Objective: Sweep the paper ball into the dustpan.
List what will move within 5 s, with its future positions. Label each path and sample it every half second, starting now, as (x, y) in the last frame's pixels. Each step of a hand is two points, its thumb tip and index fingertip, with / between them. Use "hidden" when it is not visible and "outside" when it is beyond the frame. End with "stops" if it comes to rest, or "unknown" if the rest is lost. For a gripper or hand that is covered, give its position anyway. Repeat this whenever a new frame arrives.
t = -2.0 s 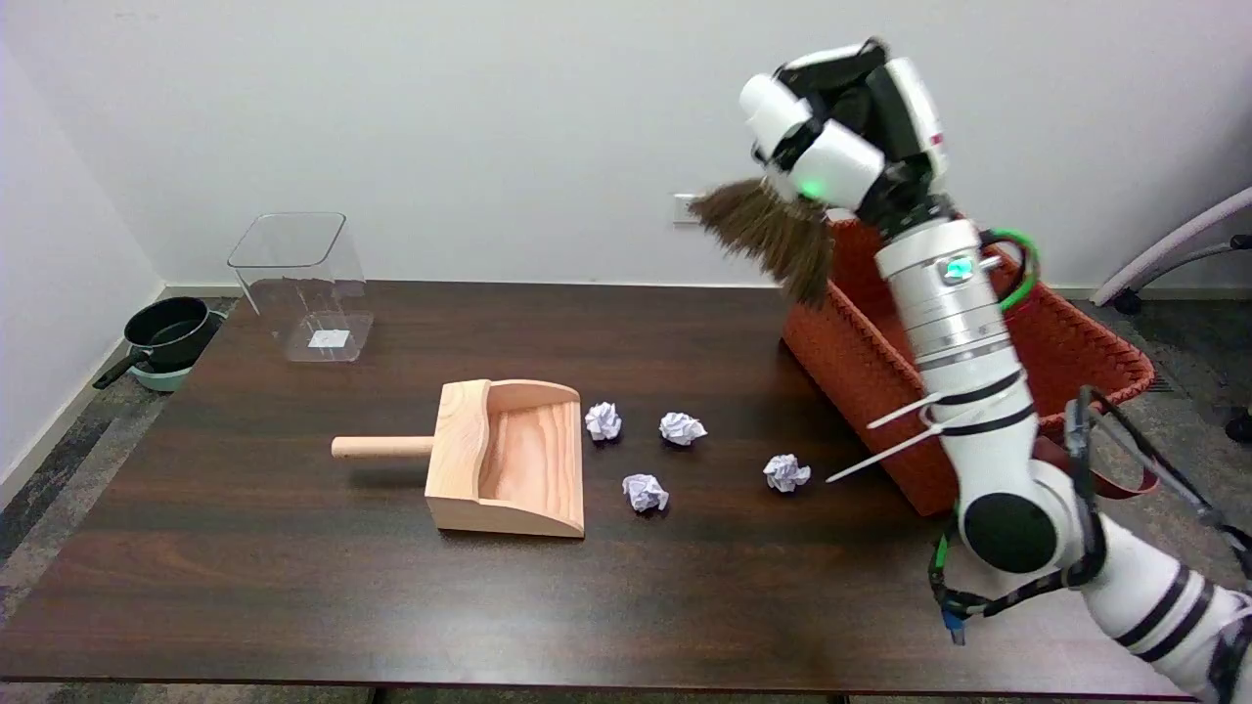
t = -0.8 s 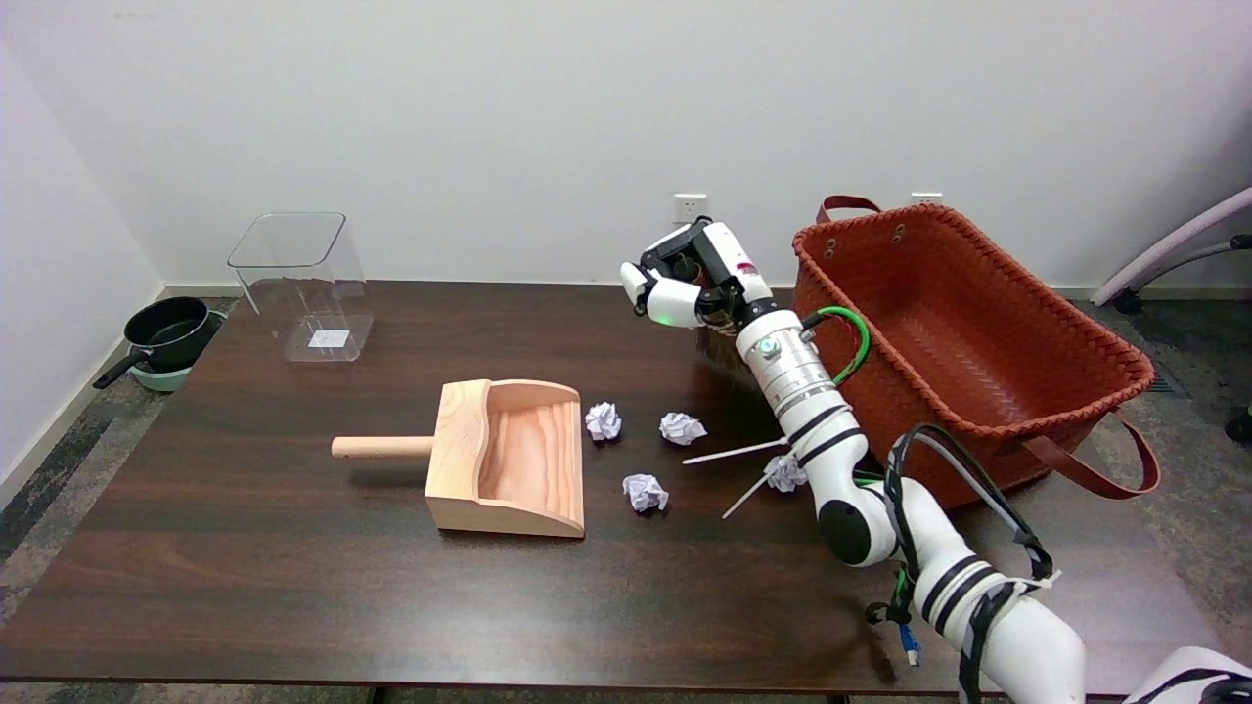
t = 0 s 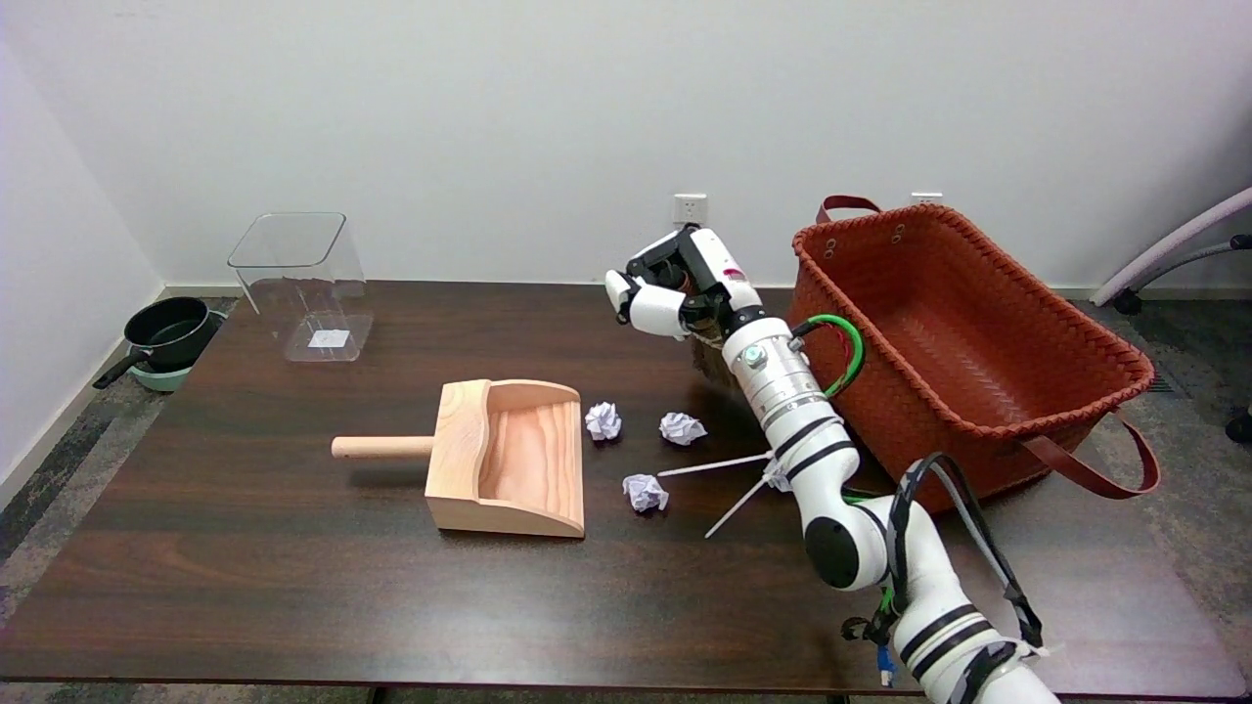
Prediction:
straw hand broom: (720, 338) (750, 360) (724, 372) (652, 347) (606, 284) (650, 267) (715, 274) (780, 292) (844, 309) (875, 350) (867, 388)
white five-fingered robot hand: (612, 280)/(630, 313) (644, 293)/(659, 327) (616, 303)/(631, 337) (543, 277)/(562, 314) (492, 220)/(516, 264) (513, 208)/(538, 258) (577, 204)/(597, 258) (659, 198)/(670, 255) (741, 193)/(743, 251) (839, 225)/(822, 280) (877, 245)/(852, 301)

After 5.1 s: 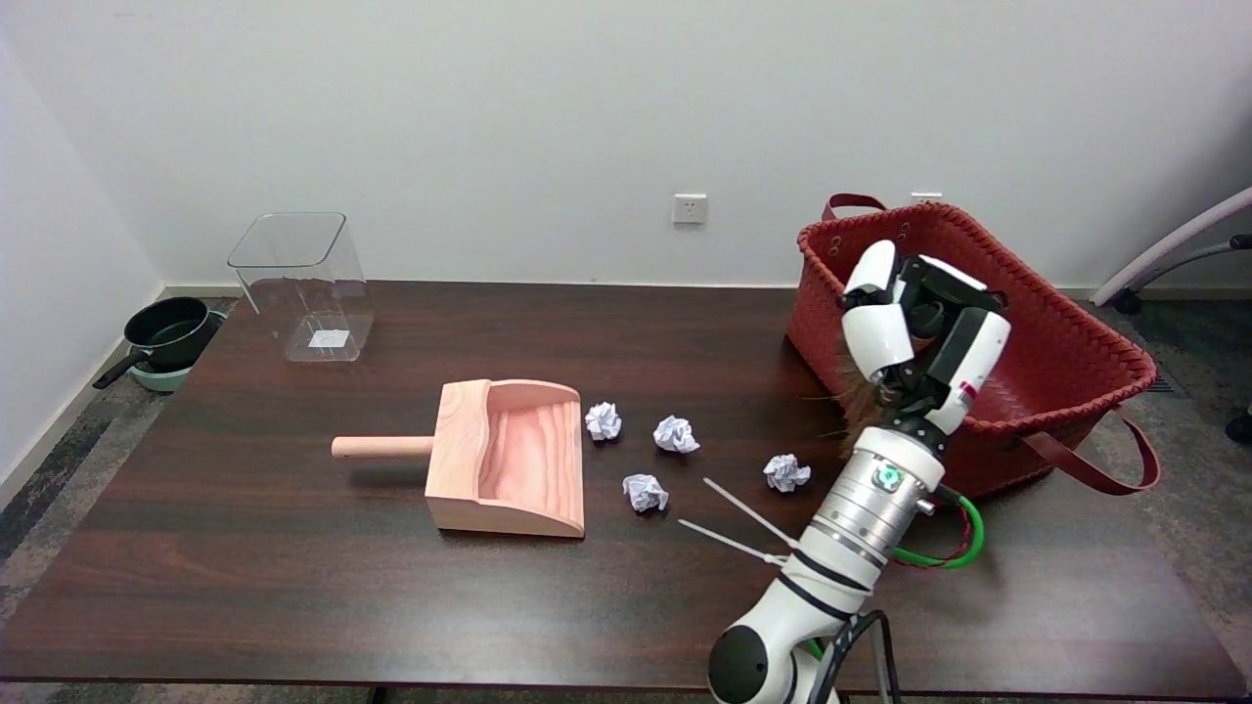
straw hand broom: (865, 395) (804, 401) (759, 405) (738, 399) (721, 408) (739, 431) (783, 461) (827, 462) (847, 469) (806, 475) (737, 425)
crumpled white paper ball: (675, 434) (675, 434) (675, 434) (675, 434) (675, 434) (675, 434) (675, 434) (675, 434) (675, 434) (675, 434) (647, 433)
crumpled white paper ball: (786, 473) (779, 469) (752, 468) (728, 471) (739, 469) (743, 469) (743, 469) (743, 469) (743, 469) (730, 465) (679, 456)
white five-fingered robot hand: (882, 248)/(857, 305) (829, 266)/(802, 325) (790, 285)/(767, 349) (777, 274)/(755, 356) (766, 277)/(745, 359) (787, 291)/(767, 372) (837, 312)/(816, 393) (904, 305)/(876, 387) (914, 309)/(890, 385) (873, 307)/(855, 377) (797, 260)/(780, 329)

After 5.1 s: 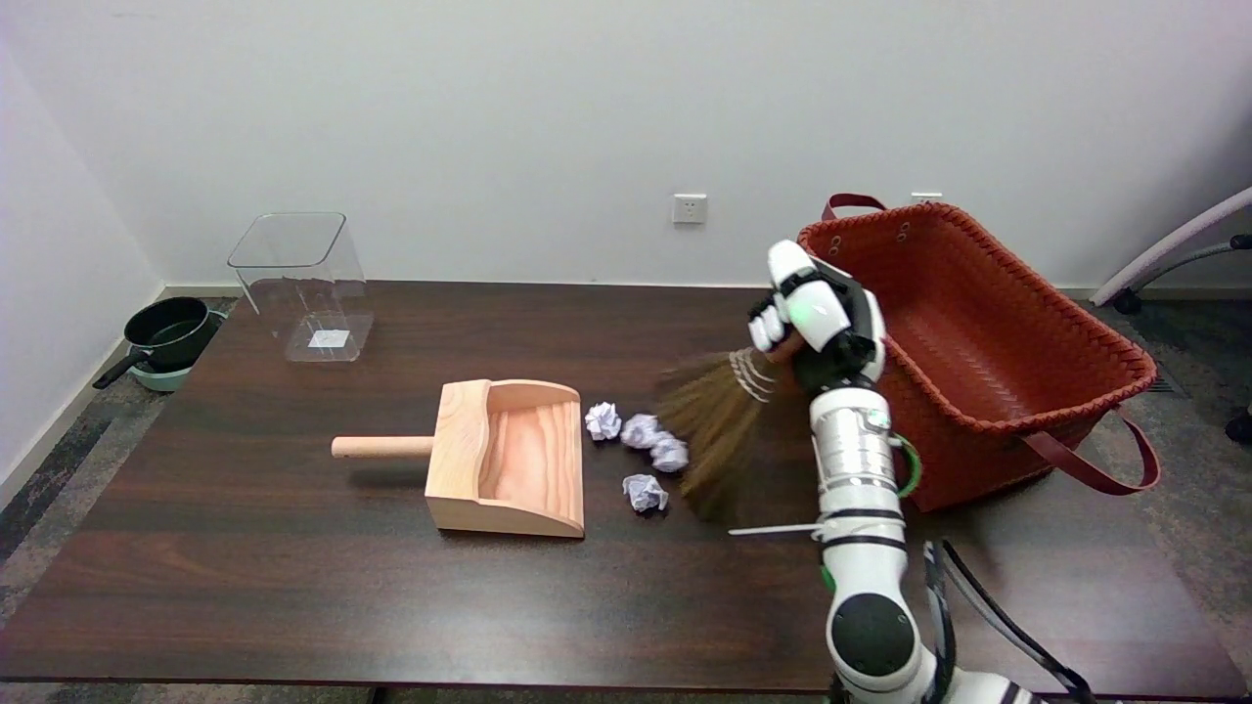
straw hand broom: (724, 415) (617, 396) (595, 383) (678, 377) (769, 391) (777, 388) (746, 377) (720, 372) (686, 371) (641, 374) (595, 376)
crumpled white paper ball: (603, 420) hidden hidden (587, 409) (587, 409) (587, 409) (587, 409) (587, 409) (574, 414) (542, 426) (510, 439)
crumpled white paper ball: (642, 432) hidden hidden (593, 438) (593, 438) (593, 438) (593, 438) (593, 438) (587, 439) (573, 440) (559, 441)
crumpled white paper ball: (644, 493) (612, 502) stops
crumpled white paper ball: (669, 454) hidden (610, 463) (610, 463) (610, 463) (610, 463) (610, 463) (610, 463) (606, 464) (595, 465) (584, 467)
white five-fingered robot hand: (782, 250)/(765, 319) (694, 220)/(680, 294) (677, 193)/(663, 268) (760, 197)/(745, 269) (820, 224)/(810, 294) (786, 230)/(788, 298) (721, 229)/(735, 291) (664, 235)/(689, 291) (617, 233)/(647, 288) (586, 220)/(611, 281) (554, 207)/(576, 273)

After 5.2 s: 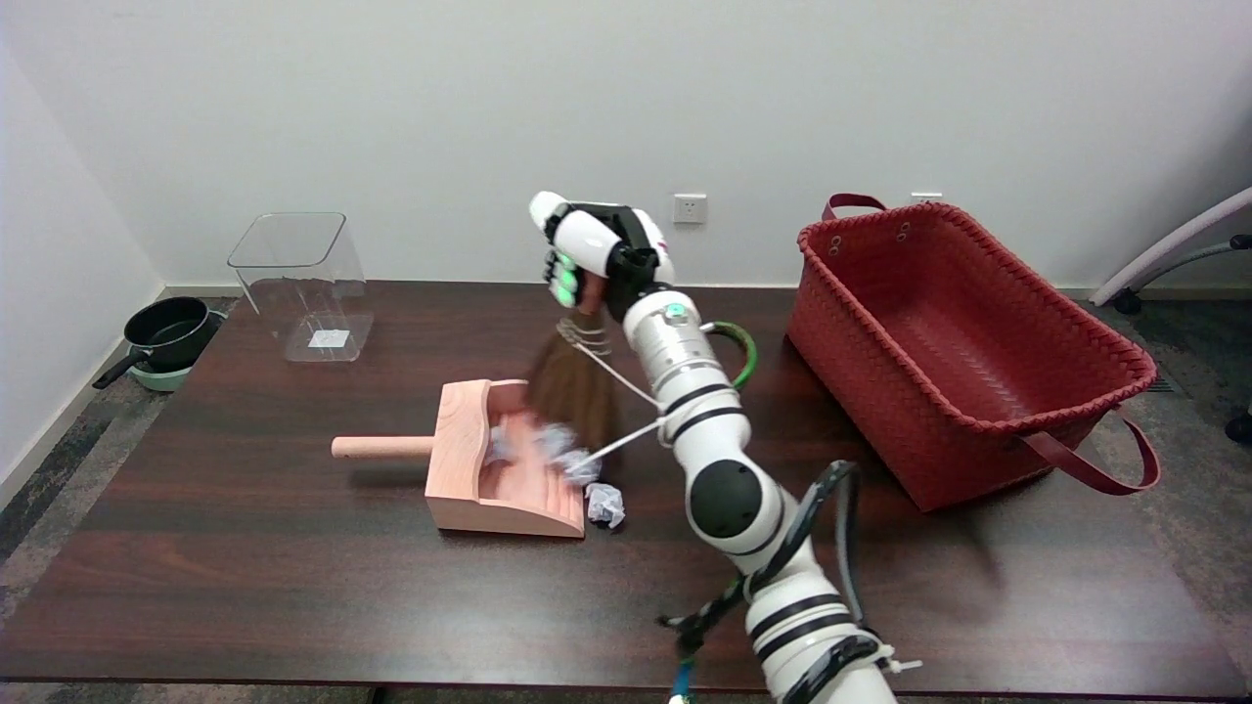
straw hand broom: (577, 377) (479, 356) (518, 307) (675, 307) (710, 353) (737, 376) (752, 367) (778, 377) (786, 382) (794, 388) (777, 392)
crumpled white paper ball: (554, 442) (520, 465) stops
crumpled white paper ball: (579, 467) (520, 489) stops
white five-fingered robot hand: (542, 201)/(561, 270) (495, 151)/(495, 231) (479, 104)/(499, 192) (567, 172)/(604, 235) (620, 212)/(652, 276) (675, 220)/(697, 287) (733, 186)/(739, 258) (775, 198)/(773, 270) (775, 207)/(777, 281) (775, 217)/(780, 293) (766, 222)/(768, 298)

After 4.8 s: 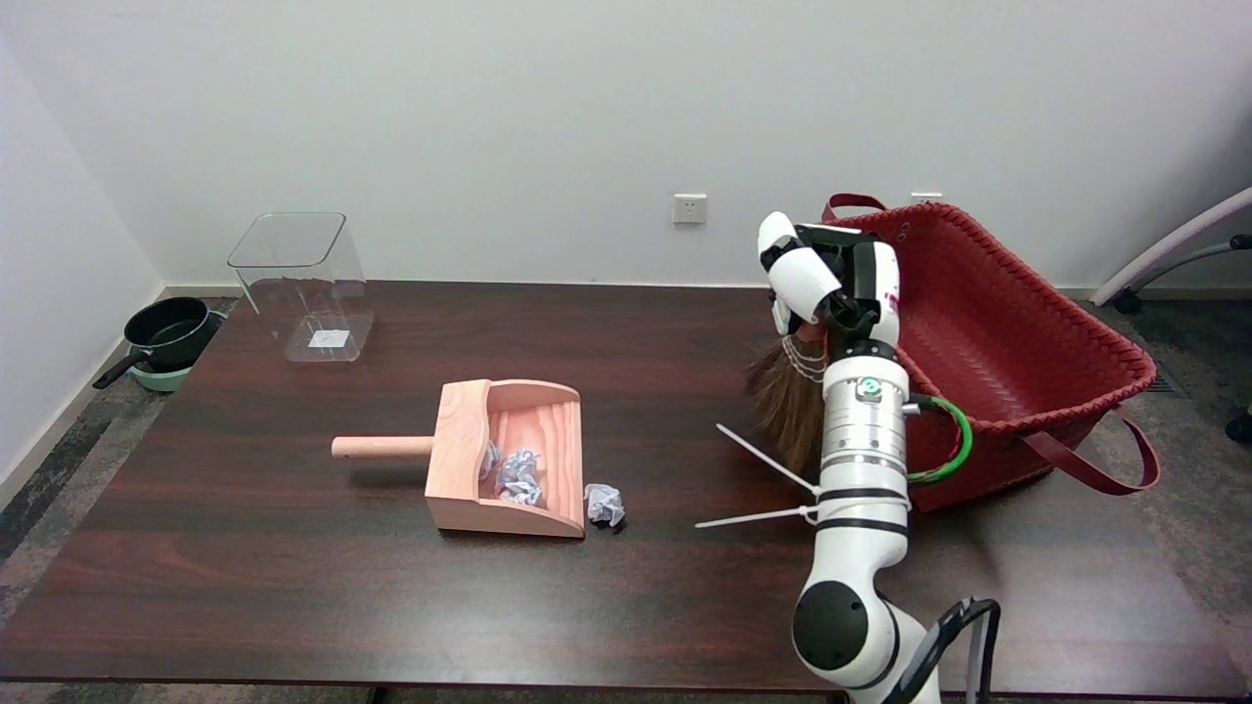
straw hand broom: (798, 391) (737, 400) (671, 413) (634, 395) (597, 358) (661, 356) (718, 368) (700, 415) (639, 419) (587, 367) (598, 326)
crumpled white paper ball: (604, 505) (604, 505) (604, 505) (604, 505) (604, 505) (604, 505) (604, 505) (604, 505) (603, 505) (576, 493) (558, 484)
white five-fingered robot hand: (775, 223)/(782, 299) (739, 226)/(736, 301) (694, 233)/(683, 305) (677, 219)/(661, 287) (687, 196)/(659, 256) (709, 184)/(691, 254) (722, 192)/(717, 268) (675, 246)/(684, 319) (628, 248)/(634, 318) (635, 185)/(621, 255) (651, 141)/(632, 215)

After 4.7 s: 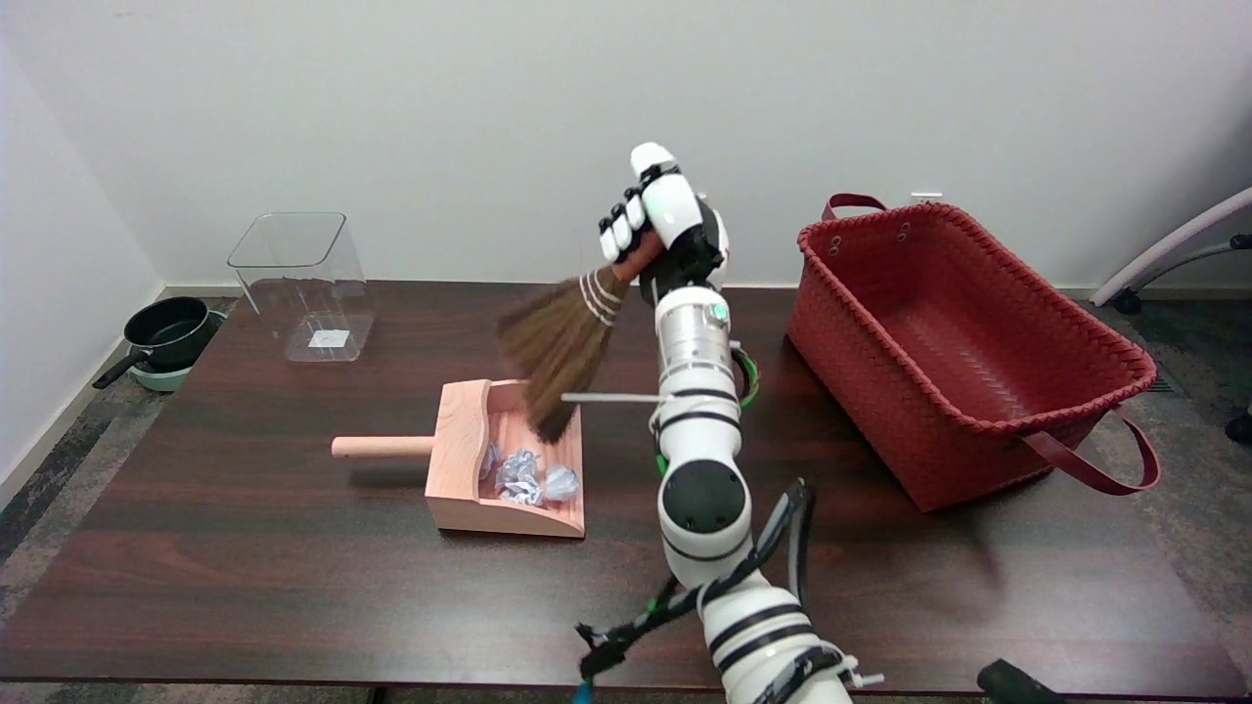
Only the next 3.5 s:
straw hand broom: (569, 338) (617, 318) (665, 297) (653, 356) (615, 402) (566, 413) (524, 404) (537, 388)
crumpled white paper ball: (520, 465) (520, 465) (520, 465) (520, 465) (520, 465) (513, 459) (490, 453) (487, 450)
crumpled white paper ball: (558, 485) (558, 483) (558, 481) (558, 481) (558, 481) (528, 483) (492, 480) (490, 478)
crumpled white paper ball: (520, 489) (520, 489) (520, 489) (520, 489) (520, 489) (497, 486) (472, 482) (467, 481)
white five-fingered robot hand: (648, 153)/(622, 223) (653, 133)/(639, 211) (658, 113)/(656, 198) (642, 173)/(642, 254) (644, 221)/(632, 297) (622, 235)/(605, 307) (585, 226)/(566, 296) (607, 209)/(586, 281)

